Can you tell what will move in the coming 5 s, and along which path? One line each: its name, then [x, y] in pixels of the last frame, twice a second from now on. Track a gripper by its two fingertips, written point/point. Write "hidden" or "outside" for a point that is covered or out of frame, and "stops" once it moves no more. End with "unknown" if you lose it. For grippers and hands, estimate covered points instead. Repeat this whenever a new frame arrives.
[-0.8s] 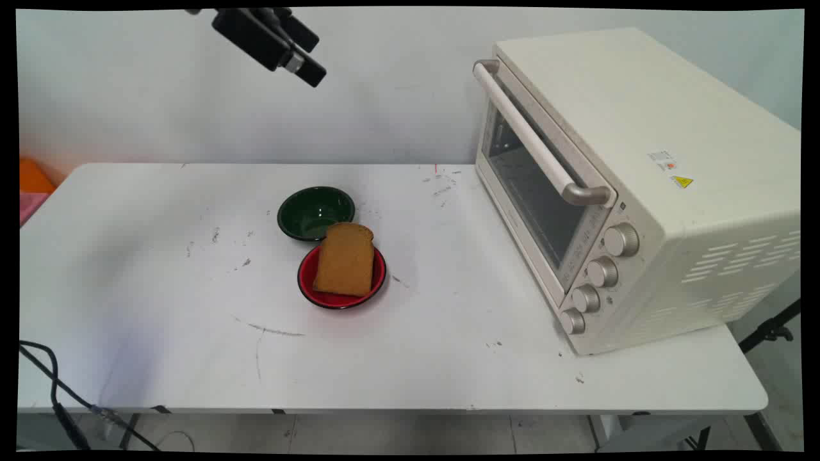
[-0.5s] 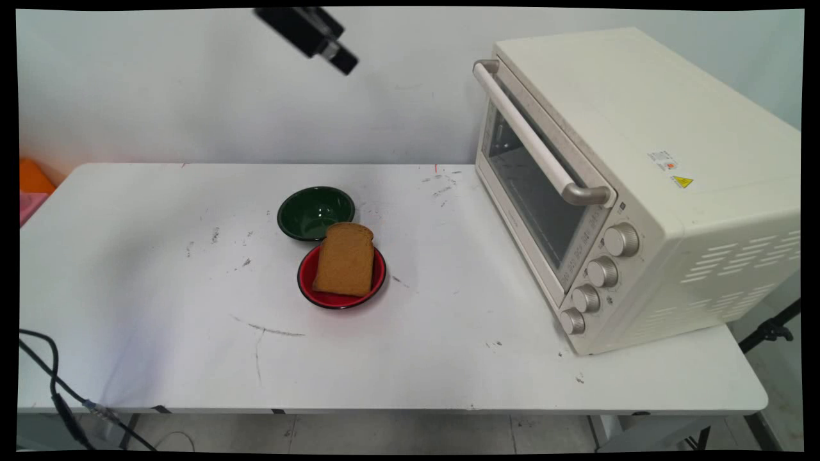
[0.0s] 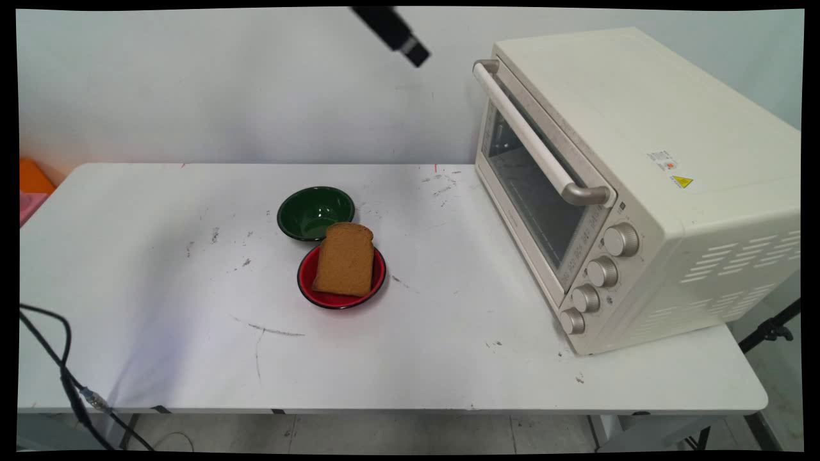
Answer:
toaster oven door with handle: [538, 175] [538, 175] [538, 175] [538, 175] [538, 176] [538, 176] [537, 176] [533, 178] [526, 180] [516, 183] [503, 190]
black robot gripper: [424, 61]/[420, 54] [490, 82]/[489, 75] [524, 101]/[521, 92] [542, 113]/[538, 105] [544, 116]/[539, 112] [540, 119]/[535, 116] [537, 122]/[532, 120] [530, 128]/[525, 125] [517, 136]/[512, 134] [500, 146]/[495, 143] [481, 157]/[476, 154]

